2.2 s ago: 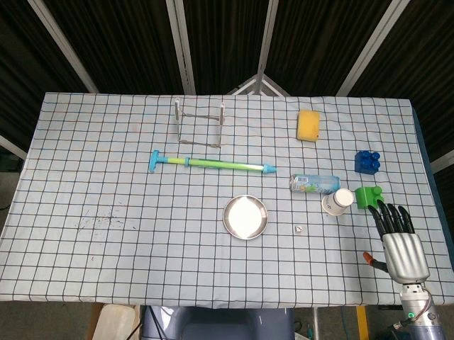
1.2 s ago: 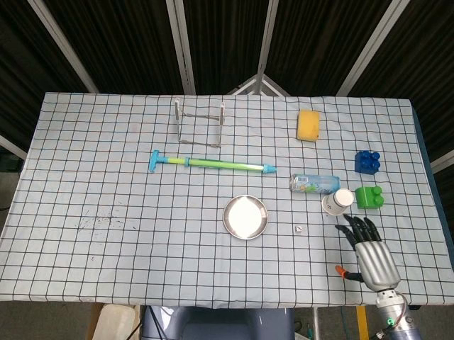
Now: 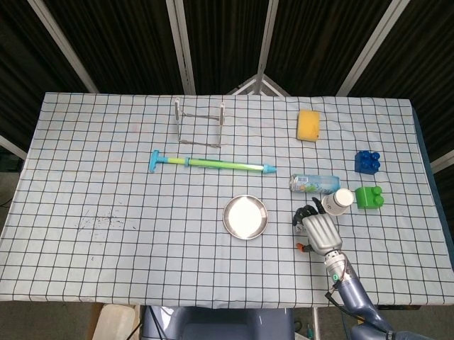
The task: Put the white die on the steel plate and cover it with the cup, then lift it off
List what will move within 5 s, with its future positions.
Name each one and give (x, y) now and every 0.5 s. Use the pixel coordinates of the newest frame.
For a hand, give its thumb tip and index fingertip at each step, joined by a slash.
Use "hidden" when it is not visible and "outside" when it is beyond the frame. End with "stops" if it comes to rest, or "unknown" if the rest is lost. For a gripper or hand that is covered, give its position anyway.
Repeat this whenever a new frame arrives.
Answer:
white die: (299, 229) (299, 229) (300, 227) (302, 227) (302, 227) (298, 226) (272, 225) (248, 221) (242, 215) stops
five-fingered robot hand: (298, 245)/(294, 224) (295, 238)/(292, 222) (299, 233)/(298, 221) (302, 233)/(301, 222) (302, 232)/(302, 222) (298, 230)/(298, 221) (273, 229)/(271, 220) (249, 225)/(247, 217) (244, 219)/(242, 210) (245, 223)/(240, 205) (264, 217)/(254, 180)

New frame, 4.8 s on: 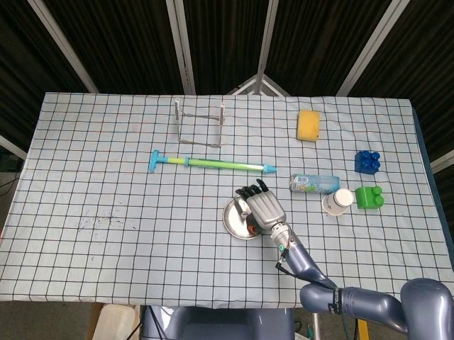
five-fingered robot hand: (250, 227)/(237, 191) (294, 198)/(287, 157) (334, 212)/(330, 173) (336, 212)/(332, 178) (346, 214)/(343, 186) (346, 213)/(342, 186) (345, 211)/(342, 185) (347, 210)/(343, 184) (345, 210)/(342, 185) (345, 212)/(342, 187) (343, 212)/(341, 188)

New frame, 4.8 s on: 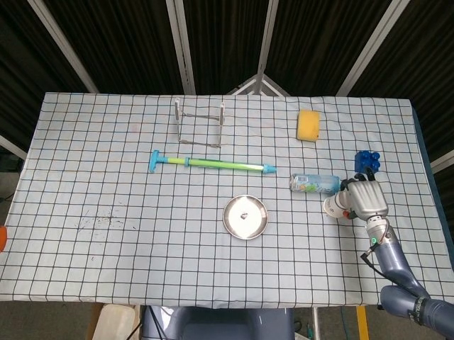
white paper cup: (338, 204) (335, 203) (328, 202) (288, 209) (267, 211) (258, 211) (251, 213) (247, 215) (244, 214) (239, 210) (248, 200)
five-fingered robot hand: (345, 212)/(342, 188) (340, 210)/(339, 188) (333, 209)/(331, 188) (294, 217)/(290, 195) (272, 219)/(266, 198) (262, 219)/(255, 198) (255, 221)/(248, 200) (251, 222)/(244, 202) (247, 222)/(240, 202) (241, 219)/(234, 198) (250, 208)/(244, 188)

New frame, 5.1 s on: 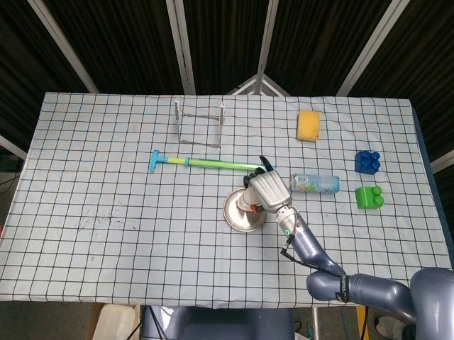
white paper cup: (250, 198) (260, 208) (247, 212) (232, 208) (240, 198) (239, 209) (235, 214) (235, 203) (257, 183) (304, 204) (317, 213)
round steel plate: (245, 210) (250, 207) (248, 209) (236, 208) (236, 208) (238, 207) (240, 208) (243, 212) stops
five-fingered robot hand: (252, 207)/(246, 186) (262, 217)/(255, 196) (247, 222)/(240, 203) (232, 217)/(225, 198) (241, 206)/(236, 186) (241, 217)/(234, 198) (237, 223)/(229, 204) (236, 213)/(228, 194) (258, 194)/(251, 174) (304, 213)/(300, 191) (319, 222)/(315, 201)

